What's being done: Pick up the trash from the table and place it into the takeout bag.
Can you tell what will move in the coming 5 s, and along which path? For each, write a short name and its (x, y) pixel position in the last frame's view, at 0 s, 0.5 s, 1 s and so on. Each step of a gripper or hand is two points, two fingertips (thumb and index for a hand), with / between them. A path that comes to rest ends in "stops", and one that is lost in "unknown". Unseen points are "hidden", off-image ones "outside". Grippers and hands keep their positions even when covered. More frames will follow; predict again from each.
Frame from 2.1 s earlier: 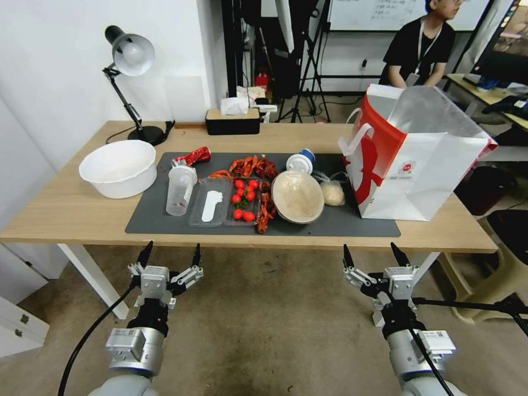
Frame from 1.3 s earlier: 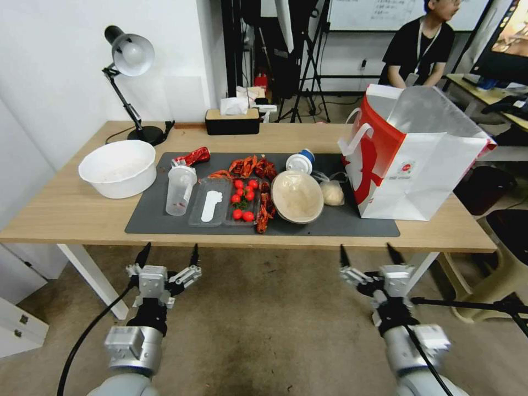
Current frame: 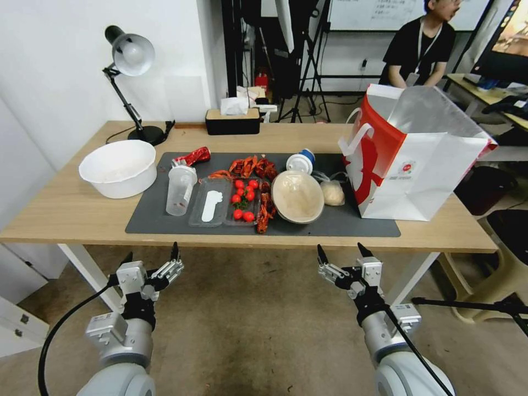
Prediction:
beige paper bowl: (297, 197) (297, 197) (297, 197) (297, 197) (297, 197) (297, 197) (304, 187) (357, 123) (436, 76) (453, 84) hidden
robot's left gripper: (134, 254)/(177, 244) (136, 252)/(178, 243) (137, 251)/(179, 242) (132, 249)/(175, 239) (139, 245)/(180, 237) (140, 247)/(181, 238) (140, 245)/(180, 236) (132, 243)/(174, 232) (131, 248)/(173, 238) (130, 257)/(173, 246) (128, 257)/(172, 247)
robot's right gripper: (360, 241)/(321, 244) (353, 244)/(319, 240) (337, 236)/(320, 214) (327, 225)/(312, 200) (317, 222)/(304, 198) (310, 220)/(303, 208) (319, 210)/(319, 210) (389, 137)/(389, 137) (474, 94)/(473, 94) (486, 100)/(483, 99) (484, 108)/(454, 102)

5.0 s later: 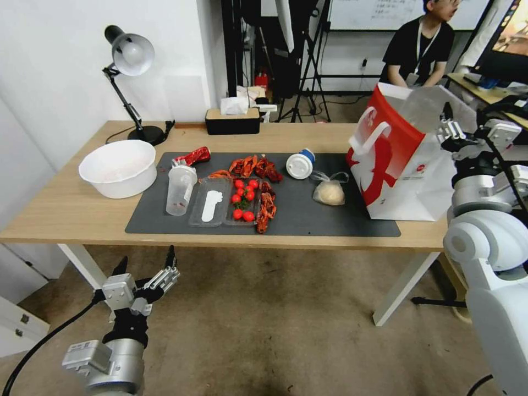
seated person's hand: outside (451, 21)/(457, 15) (452, 15)/(458, 8) (454, 17)/(459, 12) (456, 22)/(462, 18) (454, 46)/(460, 45) (452, 74)/(457, 77) (449, 91)/(454, 95) (447, 90)/(452, 94) (445, 89)/(450, 92) outside
robot's left gripper: (128, 257)/(172, 246) (128, 254)/(171, 244) (130, 252)/(172, 242) (143, 252)/(183, 246) (145, 253)/(185, 247) (146, 251)/(186, 246) (145, 250)/(186, 245) (145, 252)/(186, 247) (148, 246)/(189, 243) stops
robot's right gripper: (484, 108)/(451, 101) (430, 137)/(387, 131) (405, 181)/(361, 185) (389, 236)/(349, 237) (383, 247)/(344, 247) (381, 234)/(341, 234) (364, 203)/(325, 206) (359, 185)/(322, 185) (356, 190)/(321, 187) (355, 194)/(321, 191) (354, 194)/(320, 191)

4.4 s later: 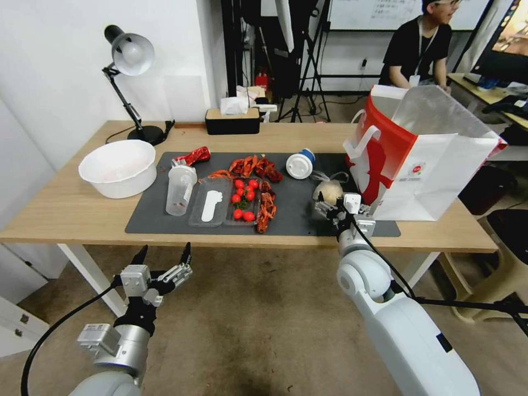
bun in plastic bag: (328, 190) (328, 189) (328, 189) (338, 172) (360, 131) (383, 89) (408, 85) hidden hidden hidden hidden
robot's right gripper: (356, 194)/(322, 191) (354, 194)/(320, 191) (347, 192)/(315, 189) (343, 195)/(327, 193) (330, 168)/(328, 168) (377, 93)/(373, 93) (423, 90)/(412, 90) (440, 95)/(404, 93) (443, 98)/(397, 94) (409, 101)/(364, 101) (374, 176)/(331, 182)

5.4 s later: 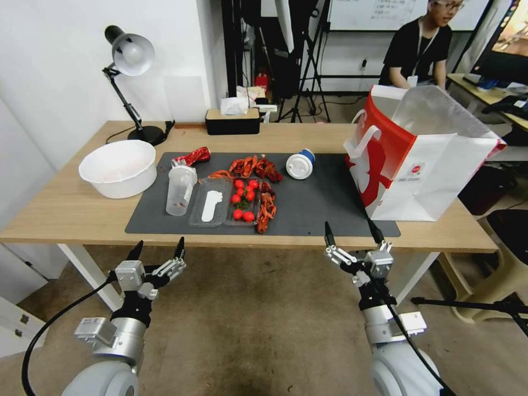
robot's right gripper: (371, 211)/(329, 215) (356, 208)/(315, 211) (334, 169)/(298, 170) (318, 161)/(284, 158) (324, 164)/(291, 160) (324, 166)/(292, 161) (323, 164)/(292, 161) (319, 154)/(288, 152) (317, 152)/(287, 151) (314, 153)/(284, 153) (317, 157)/(288, 157)

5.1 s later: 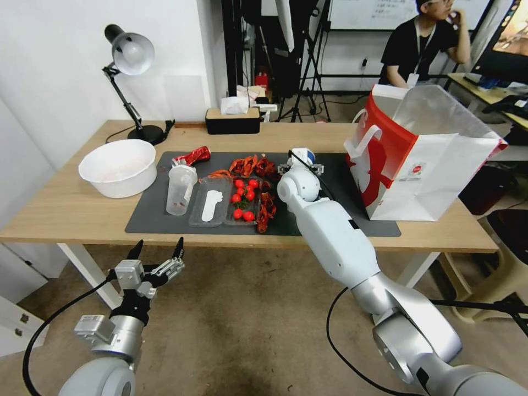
blue paper cup with white lid: (300, 164) (303, 162) (306, 160) (312, 144) (321, 124) (362, 80) hidden hidden hidden hidden hidden
seated person's hand: (452, 17)/(450, 12) (451, 19)/(451, 13) (450, 21)/(451, 15) (446, 23)/(451, 17) (444, 28)/(453, 18) (443, 30)/(454, 18) stops
robot's right gripper: (318, 159)/(288, 159) (315, 165)/(287, 164) (315, 161)/(294, 159) (325, 146)/(303, 147) (321, 140)/(297, 142) (367, 94)/(336, 95) (450, 86)/(412, 84) (454, 95)/(404, 91) (418, 88)/(371, 86) (368, 146)/(327, 151) (374, 210)/(333, 214)

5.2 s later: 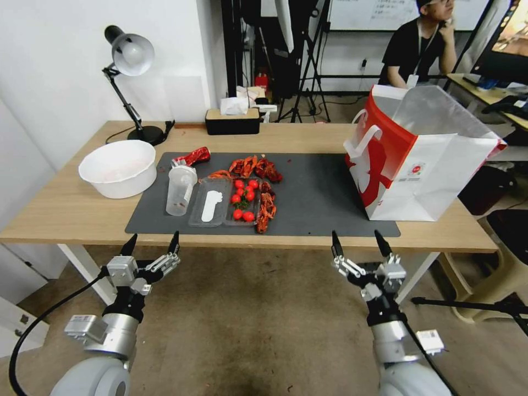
clear plastic cup: (181, 190) (181, 190) (181, 190) (181, 190) (182, 190) (183, 189) (186, 177) (202, 148) (242, 118) (297, 102) (352, 86)
robot's left gripper: (138, 235)/(178, 232) (145, 211)/(182, 208) (139, 193)/(173, 190) (165, 186)/(195, 182) (167, 180)/(197, 178) (171, 187)/(200, 183) (177, 188)/(191, 186) (202, 144)/(205, 144) (249, 113)/(250, 112) (307, 103)/(307, 103) (368, 90)/(369, 90)
robot's right gripper: (376, 230)/(336, 231) (374, 242)/(332, 243) (359, 239)/(319, 242) (365, 243)/(324, 246) (366, 243)/(325, 246) (370, 244)/(328, 247) (368, 247)/(327, 249) (368, 247)/(326, 249) (370, 249)/(327, 251) (370, 252)/(327, 254) (369, 257)/(327, 258)

